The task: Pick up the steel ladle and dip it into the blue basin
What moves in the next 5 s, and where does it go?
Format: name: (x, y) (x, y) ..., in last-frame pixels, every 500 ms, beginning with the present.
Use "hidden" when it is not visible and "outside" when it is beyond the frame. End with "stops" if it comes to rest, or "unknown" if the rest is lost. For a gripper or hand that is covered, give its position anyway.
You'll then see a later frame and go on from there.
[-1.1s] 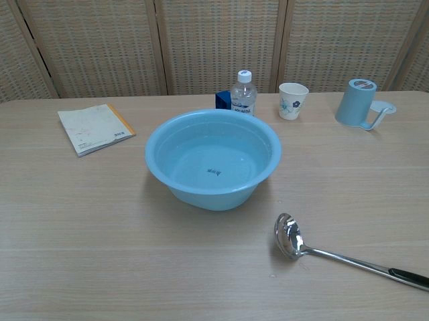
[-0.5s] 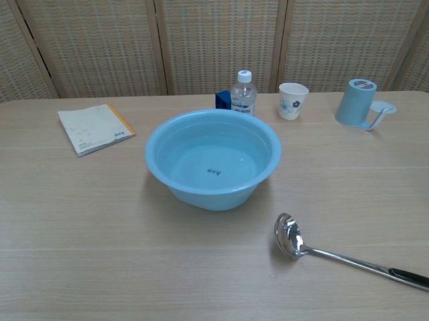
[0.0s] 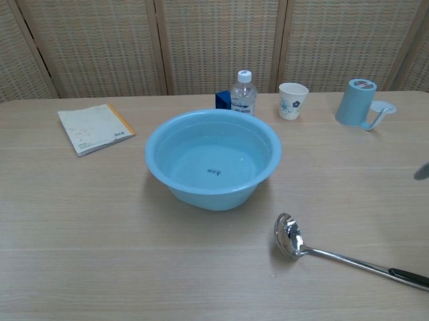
steel ladle: (347, 259) (347, 259) (347, 259) (348, 255) (349, 249) (349, 249) (349, 249) (349, 249) (349, 248) (353, 257) (355, 242)
robot's right hand: outside outside outside (422, 264) (414, 250) (406, 249) (398, 247) (398, 253) (401, 253) (408, 232) outside

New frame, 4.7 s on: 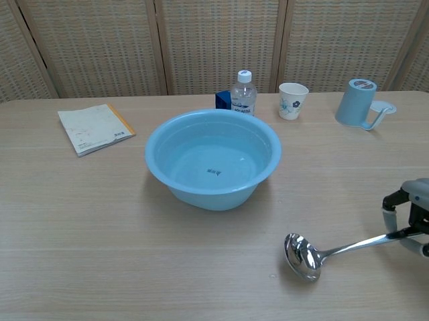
steel ladle: (351, 248) (358, 233) (350, 175) (306, 119) (265, 121) (247, 122) (243, 124) (244, 131) (245, 144) (246, 162) (243, 154)
robot's right hand: (417, 220) outside outside (357, 67) (299, 66) (275, 77) (262, 82) (255, 92) (261, 108) (267, 128) (276, 107)

